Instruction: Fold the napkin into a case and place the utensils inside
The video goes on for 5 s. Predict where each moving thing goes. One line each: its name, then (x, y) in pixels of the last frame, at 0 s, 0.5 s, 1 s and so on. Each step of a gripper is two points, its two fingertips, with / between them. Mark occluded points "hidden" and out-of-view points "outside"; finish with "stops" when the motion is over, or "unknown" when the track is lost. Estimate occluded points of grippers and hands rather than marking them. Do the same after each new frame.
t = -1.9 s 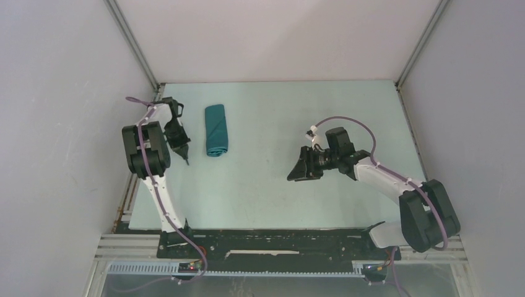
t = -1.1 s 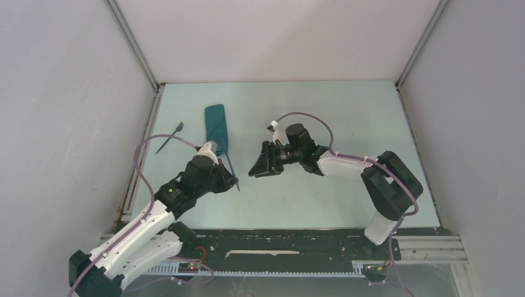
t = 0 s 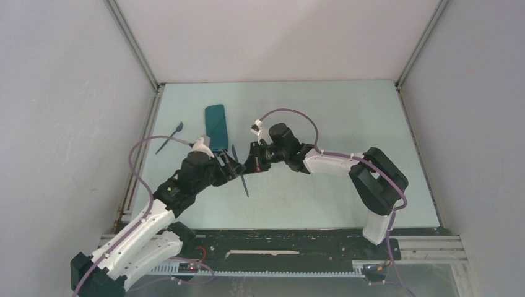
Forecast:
blue knife: (240, 171) (240, 174) (240, 173) (240, 172) (224, 146) (206, 110) (207, 101) (211, 104) (213, 111) (214, 116) hidden
robot's left gripper: (232, 172)/(244, 166) (234, 158)/(237, 156) (235, 164)/(238, 162) (238, 162)/(238, 162) (227, 145)/(227, 145) (205, 99)/(205, 99) (206, 97)/(206, 97) (212, 98)/(212, 98) (216, 105)/(216, 105) (218, 120)/(218, 120) (221, 122)/(221, 122)
robot's right gripper: (240, 173)/(240, 173) (239, 177)/(239, 177) (239, 176)/(239, 176) (239, 176)/(239, 176) (240, 169)/(254, 167) (270, 176)/(285, 176) (279, 174)/(294, 176) (280, 172)/(295, 174) (279, 173)/(294, 175) (278, 176)/(293, 177) (278, 177)/(293, 178)

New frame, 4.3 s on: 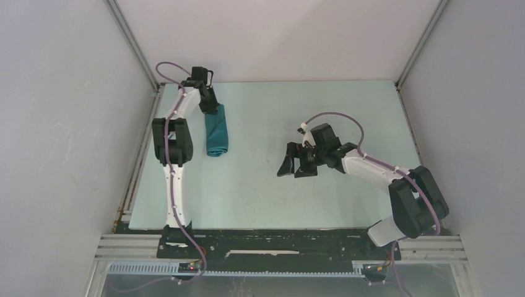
blue fork: hidden hidden hidden (170, 137) (170, 137) (179, 143) (187, 145) (209, 153) (231, 164) (241, 158) (248, 143)
robot's left gripper: (217, 113)/(217, 113) (221, 121)/(221, 121) (217, 121)/(222, 120) (175, 124)/(194, 116) (162, 133)/(179, 123) (173, 142)/(188, 132) (190, 148)/(194, 147) (189, 153)/(189, 153) (235, 164)/(235, 164) (241, 163)/(241, 163) (235, 152)/(246, 139)
robot's right gripper: (278, 174)/(293, 176) (278, 177)/(293, 178) (278, 177)/(293, 178) (275, 181)/(289, 182) (277, 181)/(291, 181) (278, 179)/(292, 180) (279, 181)/(293, 181) (274, 181)/(289, 179) (240, 184)/(253, 173) (250, 177)/(250, 177) (256, 166)/(256, 166)

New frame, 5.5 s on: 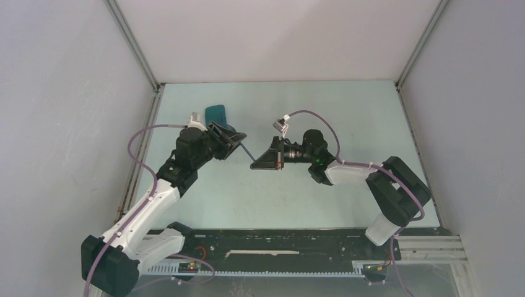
blue fork: (242, 145) (242, 144) (240, 142) (236, 136) (211, 114) (204, 98) (206, 106) (207, 111) hidden hidden hidden
robot's left gripper: (240, 142)/(244, 135) (239, 139)/(242, 134) (239, 138)/(240, 135) (231, 124)/(231, 124) (207, 104)/(207, 104) (203, 93)/(203, 93) (205, 104)/(205, 104) (207, 110)/(207, 110) (209, 123)/(209, 123) (212, 123)/(212, 123) (212, 125)/(214, 124)
robot's right gripper: (250, 167)/(250, 167) (251, 167)/(251, 167) (252, 168)/(252, 168) (257, 165)/(262, 166) (275, 176)/(283, 177) (278, 176)/(286, 178) (278, 175)/(286, 177) (278, 176)/(286, 178) (275, 179)/(282, 181) stops

